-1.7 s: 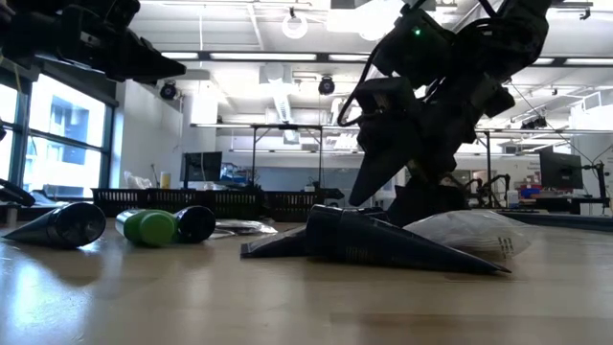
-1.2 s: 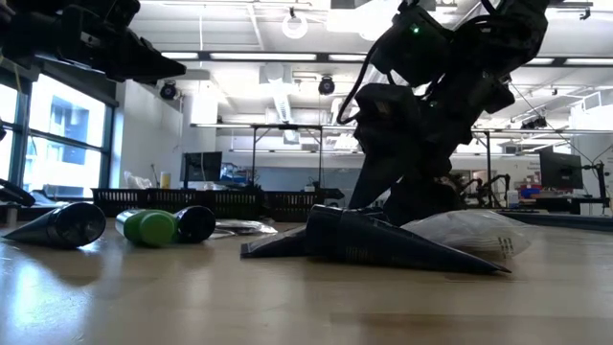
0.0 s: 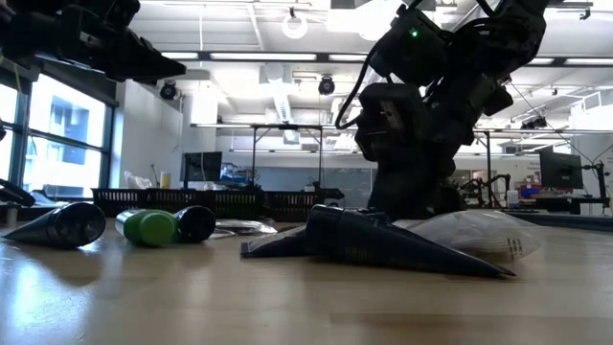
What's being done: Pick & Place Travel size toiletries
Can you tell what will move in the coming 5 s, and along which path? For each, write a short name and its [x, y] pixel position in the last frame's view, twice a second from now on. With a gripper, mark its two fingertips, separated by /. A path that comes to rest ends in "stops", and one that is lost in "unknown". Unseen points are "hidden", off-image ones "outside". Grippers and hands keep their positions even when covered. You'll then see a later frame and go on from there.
black oval hairbrush: hidden hidden hidden hidden hidden hidden [295, 161] [302, 128] [297, 82] [291, 56] [291, 40]
robot's left gripper: [185, 69]/[185, 69] [185, 69]/[185, 69] [185, 69]/[185, 69] [185, 71]/[185, 71] [184, 72]/[184, 72] [184, 72]/[184, 72] [184, 72]/[184, 72] [184, 72]/[184, 72] [184, 73]/[184, 73] [185, 71]/[185, 70] [213, 62]/[209, 52]
robot's right gripper: [364, 224]/[365, 226] [359, 220]/[367, 230] [351, 207]/[363, 220] [348, 220]/[369, 246] [343, 234]/[354, 248] [347, 241]/[347, 241] [334, 184]/[334, 184] [329, 106]/[329, 106] [324, 68]/[325, 68] [322, 47]/[322, 47] [321, 35]/[321, 35]

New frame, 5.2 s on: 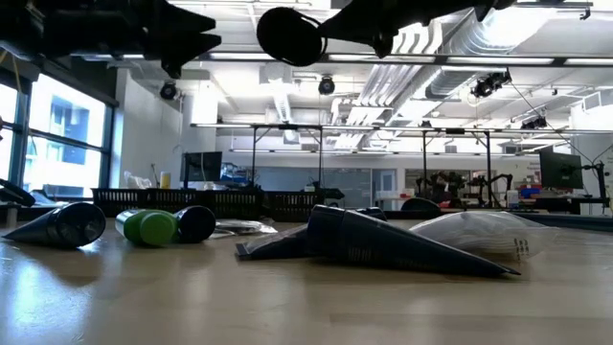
black oval hairbrush: [289, 36] [288, 32] [289, 29] [292, 32] [292, 36] [290, 42] [289, 58] [289, 61] [288, 65] [280, 73] [267, 84]
robot's left gripper: [223, 39]/[218, 24] [243, 65]/[240, 52] [264, 58]/[262, 45] [278, 57]/[275, 44] [278, 59]/[274, 46] [278, 49]/[274, 36] [289, 66]/[286, 53] [289, 69]/[287, 57] [288, 65]/[288, 62] [288, 65]/[288, 63] [286, 76]/[287, 74]
robot's right gripper: [320, 31]/[320, 31] [319, 26]/[319, 26] [319, 27]/[319, 27] [322, 34]/[322, 35] [322, 37]/[322, 37] [321, 33]/[321, 33] [315, 57]/[315, 57] [316, 58]/[316, 59] [315, 58]/[315, 58] [314, 55]/[315, 56] [319, 33]/[324, 49]

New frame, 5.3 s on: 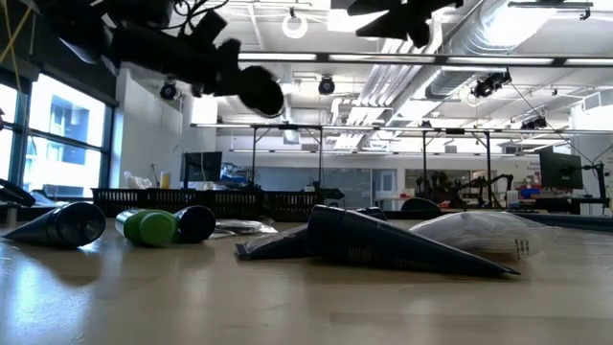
black oval hairbrush: [260, 91] [219, 134] [191, 166] hidden hidden hidden hidden hidden hidden hidden hidden
robot's left gripper: [262, 91]/[263, 91] [203, 129]/[205, 130] [191, 165]/[193, 166] [188, 163]/[196, 168] [232, 149]/[235, 150] [262, 133]/[262, 133] [269, 104]/[269, 104] [240, 120]/[240, 120] [240, 120]/[240, 120] [228, 112]/[228, 112] [215, 139]/[215, 132]
robot's right gripper: [348, 15]/[356, 33] [344, 26]/[353, 42] [342, 31]/[351, 47] [342, 31]/[351, 47] [342, 30]/[351, 46] [343, 32]/[352, 48] [350, 49]/[359, 64] [350, 49]/[359, 64] [353, 50]/[357, 59] [357, 55]/[357, 55] [357, 55]/[357, 55]

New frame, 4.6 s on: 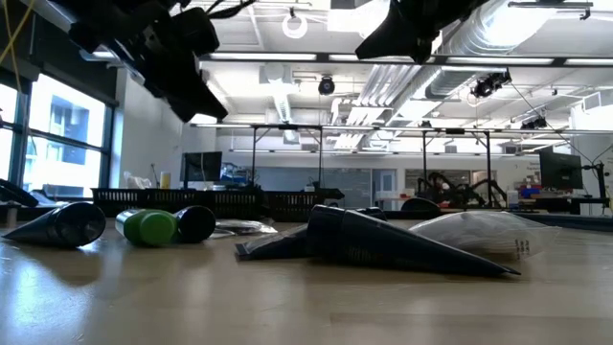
dark DSC toiletry tube: [192, 223] [192, 223] [192, 223] [192, 223] [192, 223] [192, 223] [198, 223] [206, 223] [219, 219] [256, 194] [292, 162]
robot's left gripper: [225, 115]/[225, 115] [208, 154]/[210, 143] [176, 190]/[182, 172] [167, 224]/[173, 210] [175, 224]/[180, 208] [179, 220]/[182, 204] [176, 233]/[180, 216] [173, 224]/[175, 210] [176, 212]/[176, 212] [224, 171]/[224, 171] [262, 143]/[262, 143]
robot's right gripper: [357, 55]/[357, 55] [357, 55]/[357, 55] [358, 57]/[358, 58] [359, 59]/[359, 59] [359, 59]/[359, 59] [359, 59]/[359, 59] [359, 59]/[359, 60] [360, 60]/[360, 60] [360, 60]/[360, 60] [363, 65]/[363, 66] [375, 83]/[375, 83]

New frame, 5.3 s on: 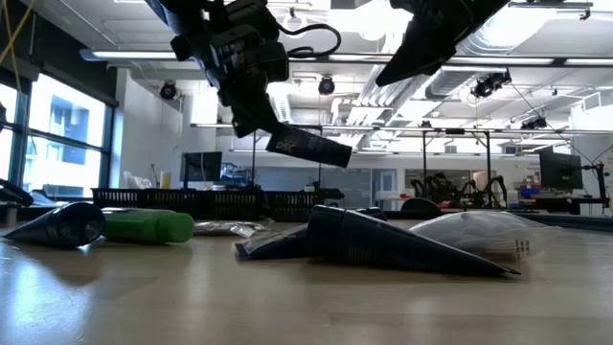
dark DSC toiletry tube: [309, 146] [309, 150] [307, 153] [301, 172] [297, 186] [297, 190] [296, 194] hidden hidden hidden hidden
robot's left gripper: [278, 134]/[278, 134] [279, 144]/[279, 144] [281, 144]/[281, 144] [284, 168]/[284, 168] [279, 169]/[279, 169] [273, 178]/[273, 178] [276, 180]/[276, 180] [275, 179]/[279, 180] [292, 158]/[295, 157] [312, 136]/[314, 134] [301, 115]/[301, 112]
robot's right gripper: [377, 84]/[377, 84] [377, 84]/[377, 84] [377, 84]/[377, 84] [376, 83]/[376, 83] [376, 83]/[376, 83] [376, 83]/[376, 83] [376, 83]/[376, 83] [376, 83]/[376, 83] [375, 82]/[375, 82] [373, 78]/[373, 78] [369, 73]/[369, 74]

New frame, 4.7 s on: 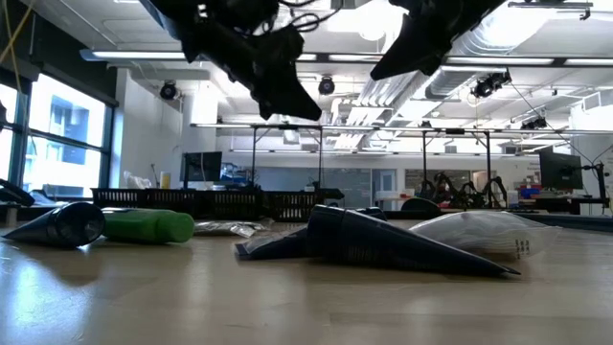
robot's left gripper: [319, 119]/[321, 116] [280, 111]/[279, 107] [252, 107]/[251, 103] [250, 114]/[249, 108] [183, 157]/[182, 151] [195, 153]/[194, 148] [206, 147]/[204, 142] [212, 144]/[212, 141] [221, 137]/[221, 133] [226, 147]/[227, 146] [247, 177]/[246, 180]
robot's right gripper: [372, 77]/[372, 77] [368, 72]/[368, 73] [361, 63]/[361, 63] [360, 62]/[360, 63] [360, 62]/[361, 63] [362, 65]/[362, 66] [362, 66]/[363, 66] [366, 68]/[366, 68] [403, 61]/[403, 61] [435, 54]/[435, 54] [436, 59]/[436, 59]

